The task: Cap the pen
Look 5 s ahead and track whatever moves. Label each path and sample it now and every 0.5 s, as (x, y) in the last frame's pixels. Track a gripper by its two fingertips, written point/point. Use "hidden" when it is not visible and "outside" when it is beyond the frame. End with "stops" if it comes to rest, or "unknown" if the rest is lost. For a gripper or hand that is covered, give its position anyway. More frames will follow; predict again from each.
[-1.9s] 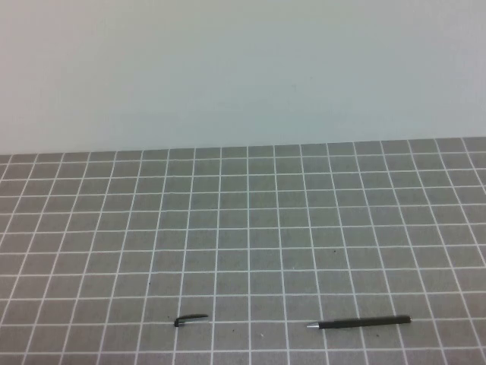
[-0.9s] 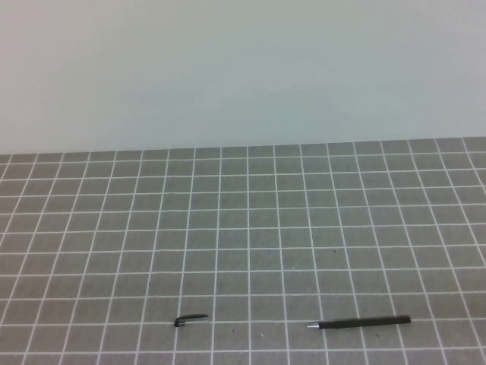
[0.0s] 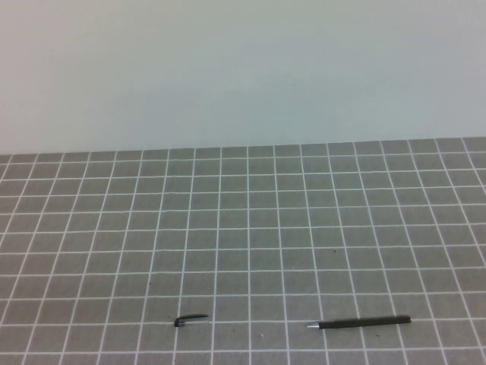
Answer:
black pen: (359, 322) (359, 322) (359, 322) (359, 322) (359, 322) (359, 322) (356, 310) (353, 306) (356, 307) (358, 308) (360, 307)
left gripper: outside outside outside outside (42, 335)/(40, 322) (40, 328)/(37, 315) (40, 327)/(36, 314) (55, 323)/(54, 309) (119, 308)/(113, 289) (171, 300)/(162, 278) (175, 322)/(170, 297)
right gripper: outside outside outside outside (412, 341)/(407, 310) (400, 335)/(397, 313) (399, 323)/(397, 311) (398, 318)/(397, 306) (398, 324)/(397, 312) (398, 329)/(397, 317) (397, 328)/(398, 316)

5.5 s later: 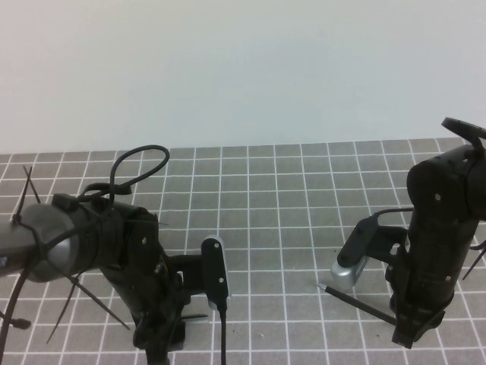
black pen: (361, 306) (361, 306) (360, 310) (358, 311) (356, 311) (356, 309) (357, 307) (357, 305) (339, 295) (316, 300) (249, 348)
clear pen cap with black clip: (191, 320) (197, 316) (183, 298) (186, 305) (189, 311) (189, 313) (189, 313) (188, 313) hidden hidden hidden
left gripper: (178, 344)/(178, 316) (181, 323)/(182, 311) (167, 303)/(169, 294) (171, 309)/(173, 299) (174, 315)/(177, 305) (176, 318)/(179, 307) (178, 319)/(181, 307) (179, 321)/(183, 307) (169, 276)/(172, 264) (140, 277)/(142, 266) (119, 313)/(119, 305)
right gripper: (396, 326)/(398, 316) (397, 326)/(399, 316) (396, 333)/(398, 322) (394, 333)/(396, 323) (391, 334)/(394, 323) (391, 332)/(394, 321) (392, 330)/(395, 319) (392, 328)/(395, 317) (376, 320)/(379, 309) (356, 324)/(360, 313) (300, 363)/(304, 363)

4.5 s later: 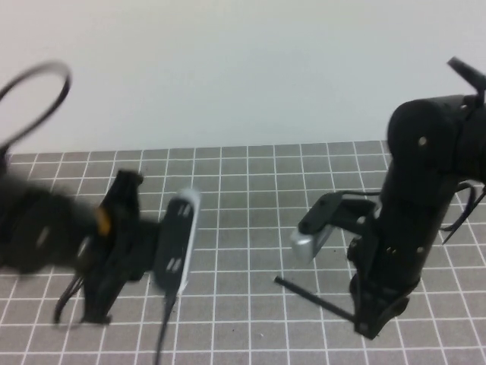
black pen: (316, 300) (249, 348) (225, 357) (220, 354) (205, 356) (208, 359) (211, 363) hidden hidden hidden (213, 363)
clear pen cap with black clip: hidden hidden (135, 287) (139, 305) (132, 315) (138, 322) (144, 329) (148, 333) (147, 335) (151, 341) (151, 347)
left gripper: (140, 277)/(142, 266) (119, 313)/(119, 305) (124, 284)/(128, 274) (128, 301)/(131, 290) (121, 312)/(125, 300) (127, 319)/(131, 306) (133, 325)/(137, 312) (137, 329)/(141, 316) (136, 331)/(140, 317) (140, 337)/(144, 323) (140, 342)/(145, 329)
right gripper: (356, 324)/(360, 313) (300, 363)/(304, 363) (278, 363)/(283, 363) (273, 363)/(278, 363) (259, 363)/(264, 363) stops

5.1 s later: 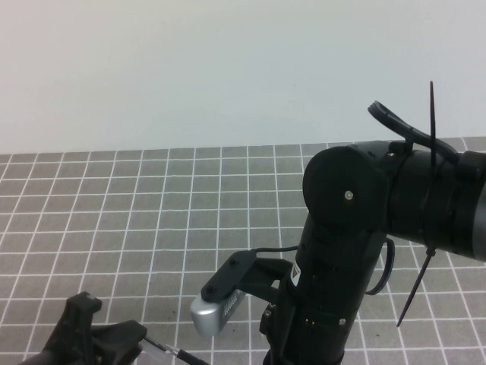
clear pen cap with black clip: (150, 348) (142, 339) (143, 337) (144, 335) (153, 345) (149, 352) (155, 351) (155, 357) (159, 357) (156, 357) (154, 357)
left gripper: (140, 343)/(144, 329) (131, 335)/(135, 323) (132, 333)/(136, 321) (133, 332)/(137, 319) (141, 341)/(146, 328) (137, 348)/(142, 335) (144, 347)/(149, 333) (145, 352)/(149, 339) (148, 352)/(153, 338) (146, 353)/(150, 340) (144, 353)/(148, 340)
right gripper: (262, 363)/(267, 363) (267, 363)/(271, 363) (266, 363)/(270, 363) (265, 363)/(270, 363) (267, 363)/(271, 363) (267, 363)/(272, 363) (268, 363)/(273, 363) (266, 363)/(270, 363) (260, 363)/(265, 363) (249, 363)/(254, 363) (246, 363)/(250, 363)

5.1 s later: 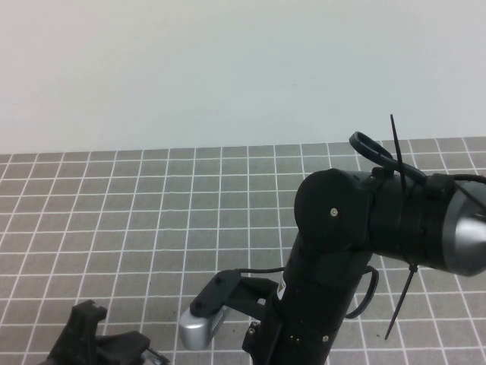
black pen: hidden hidden hidden hidden hidden hidden hidden hidden hidden (267, 283) (290, 257)
clear pen cap with black clip: (154, 357) (163, 362) (171, 363) (172, 363) (173, 363) (173, 363) hidden hidden (196, 343) (247, 249) (286, 223)
left gripper: (144, 353)/(148, 340) (154, 359)/(159, 347) (162, 363)/(167, 352) (164, 363)/(169, 354) (164, 363)/(169, 353) (163, 363)/(169, 353) (173, 363)/(178, 361) (171, 363)/(175, 363) (173, 358)/(176, 346) (161, 330)/(153, 316) (177, 322)/(160, 312)
right gripper: (245, 363)/(250, 363) (252, 363)/(257, 363) (258, 363)/(263, 363) (260, 363)/(264, 363) (261, 363)/(265, 363) (262, 363)/(266, 363) (270, 363)/(273, 363) (270, 363)/(273, 363) (267, 357)/(272, 355) (276, 314)/(286, 305) (280, 264)/(297, 260)

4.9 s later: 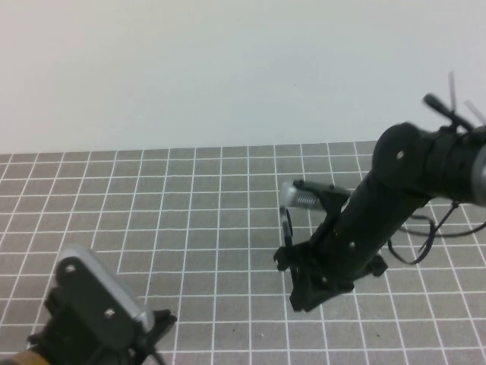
black pen: (290, 255) (292, 267) (293, 280) (294, 287) stops
clear pen cap with black clip: (286, 221) (287, 233) (288, 245) (289, 252) stops
left gripper: (175, 319)/(158, 314) (182, 330)/(168, 303) (189, 342)/(178, 291) (191, 333)/(183, 268) (126, 315)/(118, 239) (33, 321)/(25, 232) outside outside outside outside outside
right gripper: (280, 264)/(295, 259) (280, 266)/(305, 264) (280, 269)/(316, 268) (301, 241)/(336, 246) (333, 198)/(355, 208) outside outside outside outside outside outside

